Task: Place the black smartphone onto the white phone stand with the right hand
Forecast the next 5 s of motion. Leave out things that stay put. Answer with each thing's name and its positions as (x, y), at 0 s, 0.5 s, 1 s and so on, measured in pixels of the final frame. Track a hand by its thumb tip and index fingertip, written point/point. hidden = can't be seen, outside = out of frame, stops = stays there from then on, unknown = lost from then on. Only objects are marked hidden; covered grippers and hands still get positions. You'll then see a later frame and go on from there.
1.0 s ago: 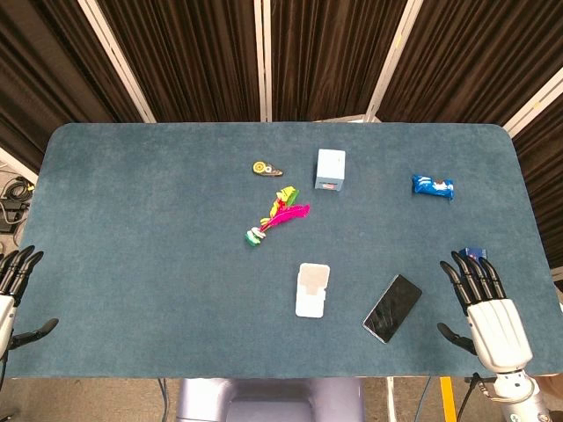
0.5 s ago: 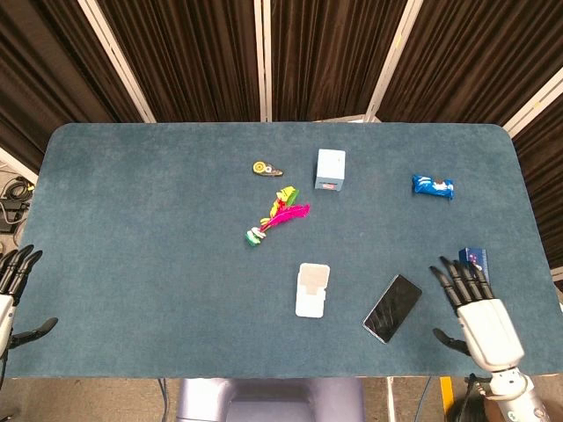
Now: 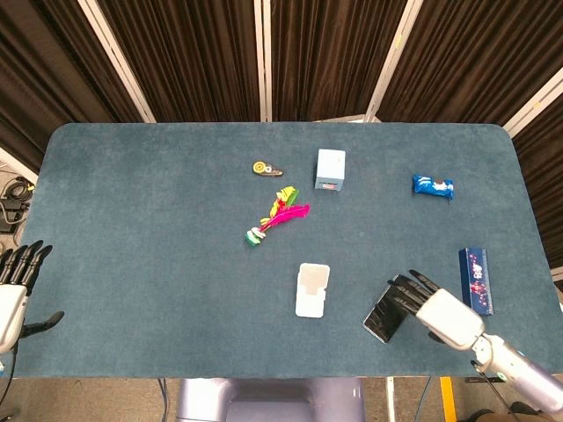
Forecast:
black smartphone: (392, 309) (392, 309) (392, 309) (392, 309) (398, 313) (401, 299) (400, 281) (364, 272) (334, 267) (316, 271) (315, 269)
right robot hand: (429, 334)/(389, 297) (401, 332)/(360, 309) (397, 329)/(357, 312) (397, 327)/(357, 312) (404, 324)/(359, 310) (413, 309)/(370, 307) (413, 288)/(376, 283) (376, 278)/(342, 272) (350, 271)/(315, 263) (334, 274)/(295, 268) (332, 271)/(292, 267)

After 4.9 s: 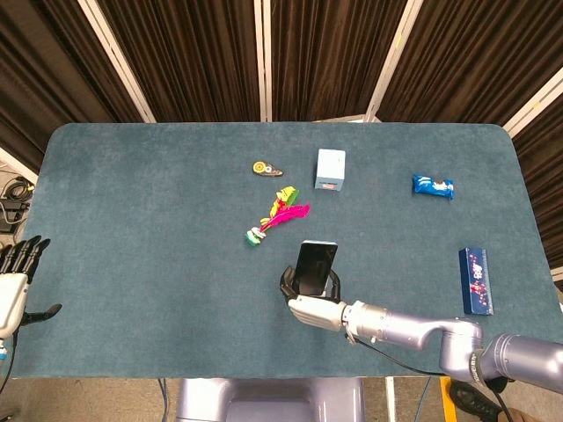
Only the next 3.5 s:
right robot hand: (332, 271)/(291, 267) (334, 272)/(294, 267) (334, 273)/(294, 268) (332, 273)/(291, 268) (331, 274)/(290, 268) (333, 277)/(294, 269) (362, 273)/(314, 261) (421, 255)/(394, 232)

